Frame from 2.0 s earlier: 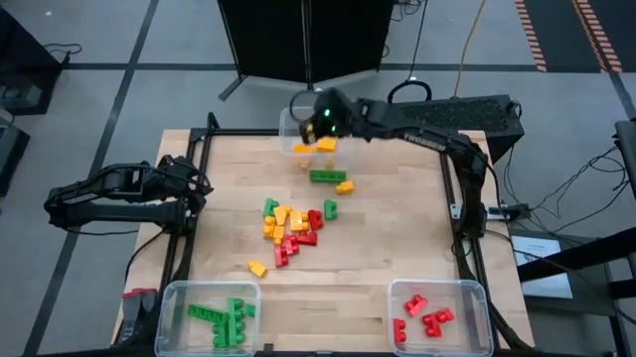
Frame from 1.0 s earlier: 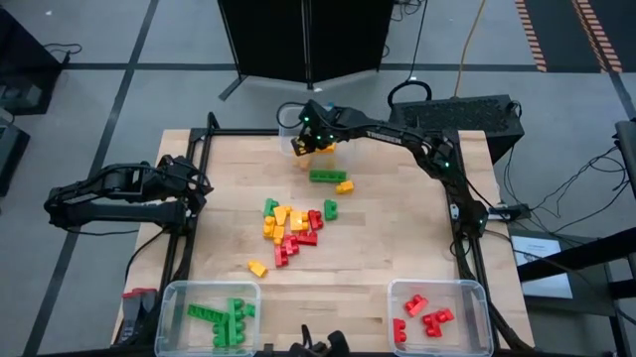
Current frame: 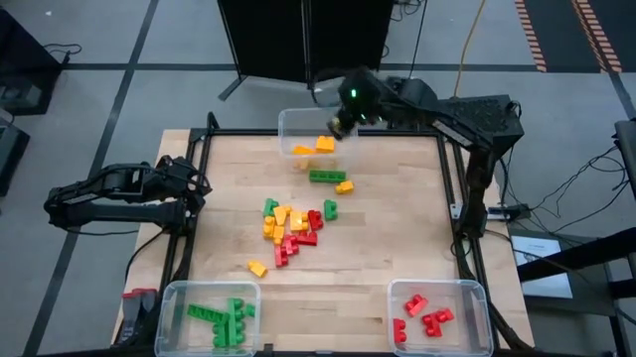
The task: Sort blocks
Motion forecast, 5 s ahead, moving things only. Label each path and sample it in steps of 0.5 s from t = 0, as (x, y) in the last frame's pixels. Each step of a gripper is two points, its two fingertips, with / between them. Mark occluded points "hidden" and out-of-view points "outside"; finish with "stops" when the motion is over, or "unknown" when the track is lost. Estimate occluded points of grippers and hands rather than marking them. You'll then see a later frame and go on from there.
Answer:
robot's right gripper: (338, 118)/(350, 109) (364, 180)/(375, 171) (342, 200)/(353, 194) (343, 188)/(353, 181) (339, 186)/(350, 179) (342, 210)/(351, 203) (347, 229)/(350, 217) (349, 231)/(348, 218) (348, 228)/(345, 215) (350, 230)/(348, 218) (351, 227)/(350, 220)

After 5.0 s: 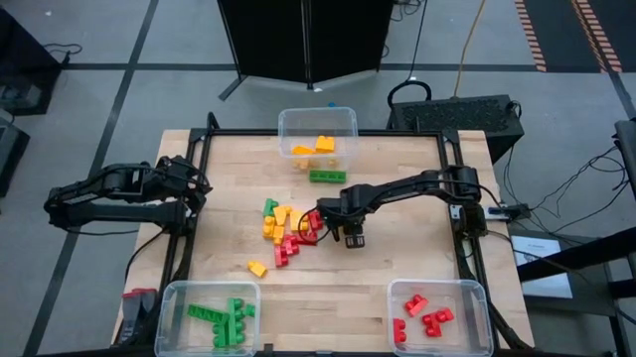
small yellow block: hidden hidden (318, 134) (331, 149) (338, 159) hidden hidden (338, 159) stops
robot's right gripper: (351, 227)/(351, 220) (322, 187)/(323, 180) (316, 124)/(322, 119) (319, 135)/(325, 131) (304, 131)/(316, 117) (326, 191)/(329, 174) (339, 191)/(344, 176) (337, 189)/(340, 179) (329, 181)/(330, 179) (347, 185)/(347, 185) (348, 176)/(348, 176)

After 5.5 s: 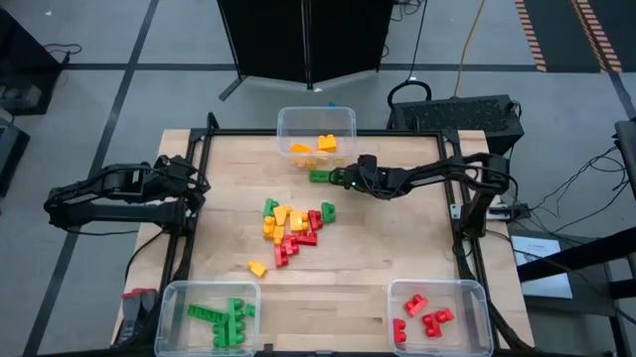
long green block: (328, 176) (302, 178) stops
robot's right gripper: (347, 174)/(347, 174) (307, 203)/(307, 203) (316, 183)/(317, 182) (311, 200)/(318, 188) (309, 192)/(315, 181) (310, 200)/(315, 190) (305, 195)/(308, 187) (308, 186)/(313, 178) (311, 200)/(316, 193) (309, 194)/(313, 190) (312, 180)/(312, 179)

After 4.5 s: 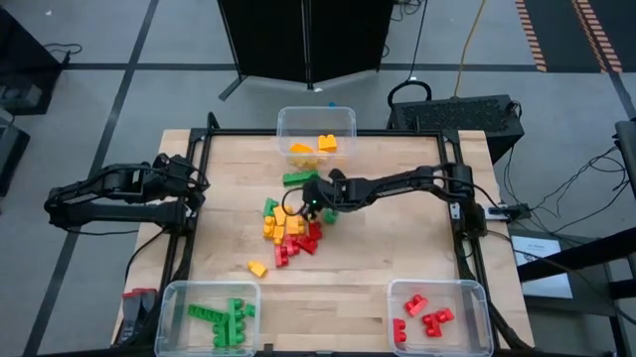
long green block: (300, 178) (300, 178) (300, 178) (300, 178) (301, 178) (306, 179) (316, 185) (326, 193) (333, 197) stops
robot's left gripper: (195, 171)/(207, 184) (196, 171)/(208, 185) (236, 154)/(247, 166) (277, 169)/(277, 170) (276, 168)/(276, 168) (284, 173)/(284, 173) (334, 227)/(334, 227) (304, 225)/(304, 225) (233, 207)/(232, 209) (229, 204)/(229, 213) (229, 203)/(229, 212)
robot's right gripper: (309, 194)/(313, 190) (312, 180)/(312, 179) (328, 161)/(328, 161) (383, 162)/(383, 162) (387, 175)/(387, 175) (389, 186)/(389, 186) (390, 192)/(390, 192) (368, 187)/(368, 186) (344, 208)/(343, 190) (340, 201)/(332, 187) (342, 200)/(334, 190)

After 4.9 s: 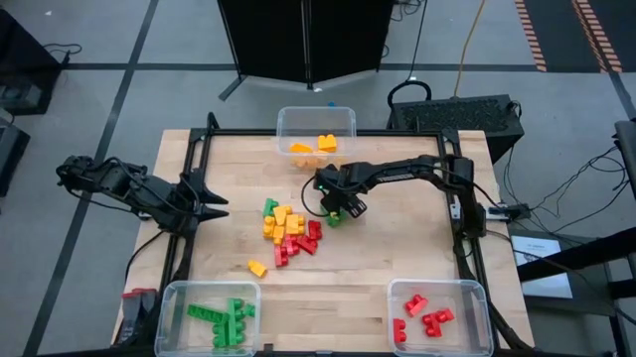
long green block: (333, 197) (333, 197) (299, 221) (265, 244) (244, 271) (226, 299) (232, 304) (233, 308) (230, 302) (228, 295) (227, 290)
robot's left gripper: (229, 204)/(229, 213) (227, 194)/(229, 202) (225, 189)/(227, 197) (222, 188)/(225, 196) (221, 188)/(224, 196) (221, 189)/(223, 197) (221, 189)/(223, 197) (220, 189)/(223, 197) (226, 227)/(223, 234) (212, 258)/(209, 261) (231, 271)/(231, 271)
robot's right gripper: (342, 201)/(333, 190) (341, 198)/(340, 197) (324, 188)/(324, 188) (262, 232)/(262, 232) (227, 285)/(226, 285) (218, 298)/(218, 298) (228, 304)/(228, 299) (230, 311)/(229, 296) (229, 304)/(228, 290) (228, 299)/(228, 284) (226, 291)/(227, 277)

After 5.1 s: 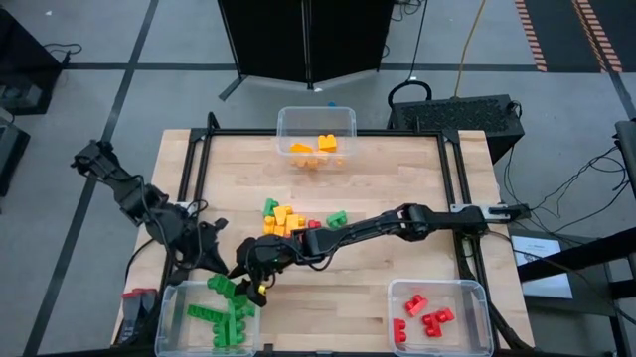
long green block: (227, 290) (223, 293) (212, 302) stops
small green block: (337, 219) (337, 219) (337, 219) hidden hidden hidden hidden hidden hidden hidden (282, 203)
robot's left gripper: (227, 274)/(227, 274) (224, 264)/(224, 265) (218, 257)/(218, 257) (215, 227)/(215, 227) (214, 227)/(214, 227) (216, 223)/(216, 223) (217, 220)/(217, 220) stops
robot's right gripper: (226, 291)/(227, 277) (228, 290)/(229, 276) (233, 281)/(232, 266) (325, 229)/(325, 214) (336, 228)/(334, 215) (338, 228)/(335, 215) (342, 225)/(337, 209) (338, 229)/(332, 211) (338, 226)/(337, 217) (318, 214)/(320, 205) (272, 220)/(274, 209)

